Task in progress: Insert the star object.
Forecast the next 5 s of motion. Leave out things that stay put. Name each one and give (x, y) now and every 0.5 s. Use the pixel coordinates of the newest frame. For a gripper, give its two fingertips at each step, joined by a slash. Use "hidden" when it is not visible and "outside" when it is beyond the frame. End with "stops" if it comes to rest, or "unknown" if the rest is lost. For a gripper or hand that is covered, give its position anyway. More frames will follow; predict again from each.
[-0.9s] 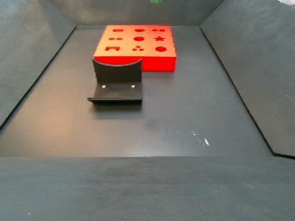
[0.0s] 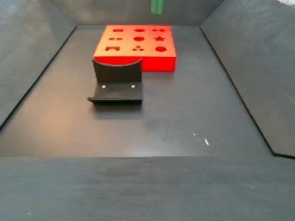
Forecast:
green star peg: (157, 6) (159, 10) (160, 15) (157, 16) (157, 16) (159, 16) (160, 17) (160, 18) (160, 18) (161, 20) (162, 23)
robot gripper: outside outside outside outside outside outside outside outside (154, 3)/(167, 1) (155, 8)/(168, 6) (156, 13)/(169, 11)

